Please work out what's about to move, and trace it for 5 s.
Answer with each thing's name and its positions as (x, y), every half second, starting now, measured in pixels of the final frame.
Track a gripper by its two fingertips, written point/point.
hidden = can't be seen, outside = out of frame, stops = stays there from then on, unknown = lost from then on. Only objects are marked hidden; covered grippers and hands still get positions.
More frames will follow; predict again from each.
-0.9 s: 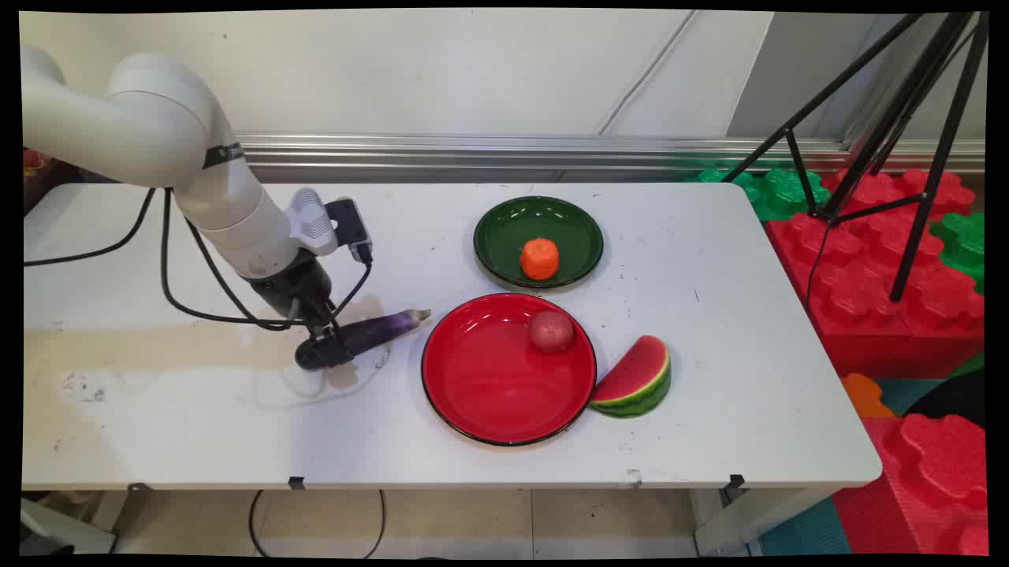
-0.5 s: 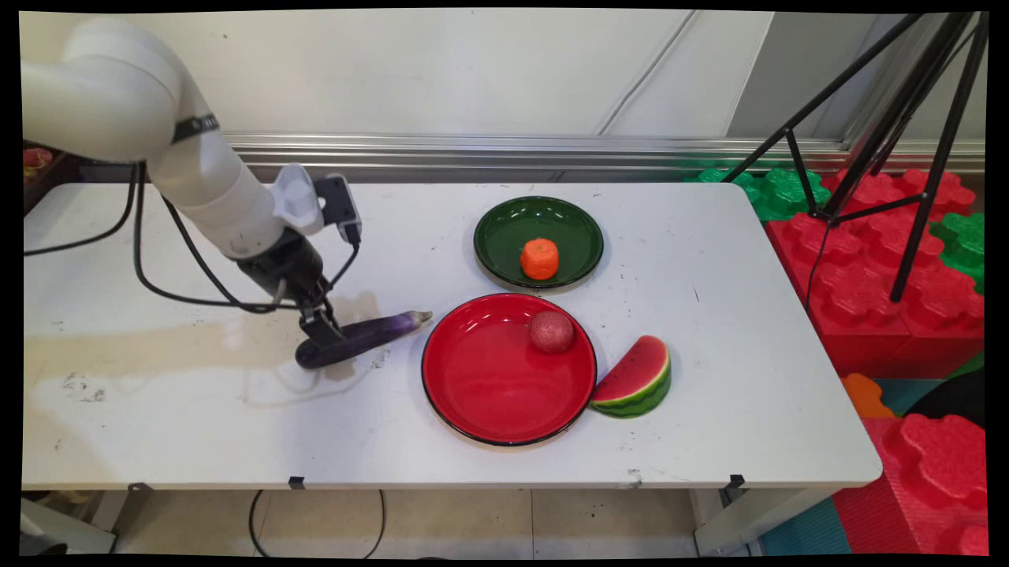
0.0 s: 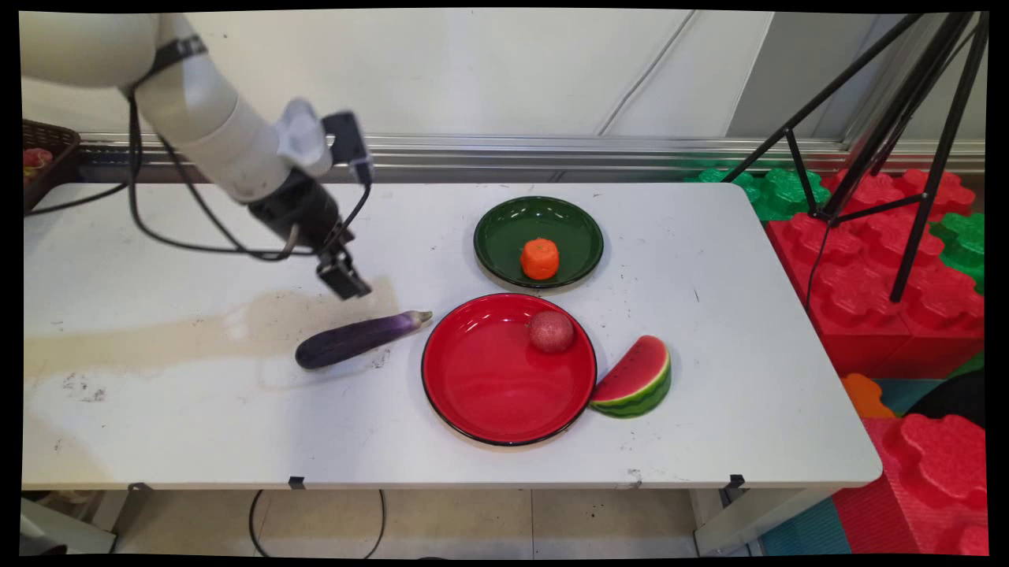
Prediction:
orange carrot piece: (539, 258) (539, 258) (539, 258) (539, 258) (539, 258) (540, 256) (543, 247) (546, 238) (536, 232) (514, 231) (493, 230)
robot gripper: (347, 298)/(367, 291) (404, 255)/(422, 249) (462, 246)/(473, 237) (517, 242)/(521, 229) (532, 259)/(532, 239) (545, 271)/(541, 246) (548, 261)/(544, 237) (552, 252)/(547, 229) (542, 248)/(538, 226) (522, 249)/(518, 227) (501, 250)/(498, 228)

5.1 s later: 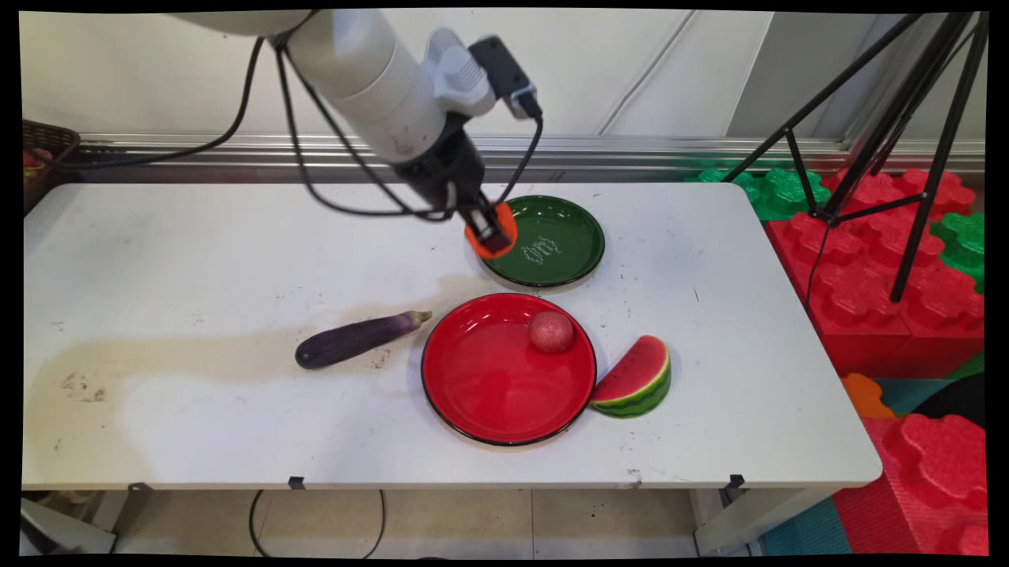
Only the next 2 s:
orange carrot piece: (490, 230) (489, 284) (488, 334) (495, 358) (503, 383)
robot gripper: (498, 250)/(495, 228) (497, 307)/(494, 281) (497, 359)/(494, 329) (503, 385)/(500, 352) (509, 411)/(506, 375)

